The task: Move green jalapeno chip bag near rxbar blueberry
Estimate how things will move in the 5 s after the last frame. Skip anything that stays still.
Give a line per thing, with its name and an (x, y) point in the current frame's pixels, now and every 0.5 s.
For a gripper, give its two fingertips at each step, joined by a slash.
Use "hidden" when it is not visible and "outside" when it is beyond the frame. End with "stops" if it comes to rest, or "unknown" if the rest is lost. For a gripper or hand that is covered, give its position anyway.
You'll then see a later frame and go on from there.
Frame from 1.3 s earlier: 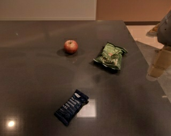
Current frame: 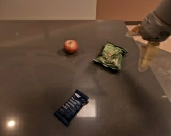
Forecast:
green jalapeno chip bag: (111, 56) (111, 56) (111, 56) (111, 56) (111, 56) (111, 56) (108, 54) (104, 52) (100, 54) (96, 61) (96, 70)
robot gripper: (126, 35)/(141, 70) (114, 39)/(134, 69) (106, 43)/(129, 69) (101, 47)/(126, 69) (103, 51)/(123, 67) (105, 54)/(118, 65) (106, 54)/(114, 60) (104, 53)/(109, 56) (100, 55)/(105, 59) (98, 60)/(103, 65) (98, 69)/(104, 74)

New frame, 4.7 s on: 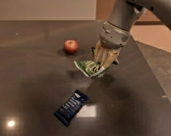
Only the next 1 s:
green jalapeno chip bag: (96, 63) (96, 75) (95, 90)
robot gripper: (98, 63)/(103, 68) (97, 71)/(104, 79) (92, 79)/(104, 92)

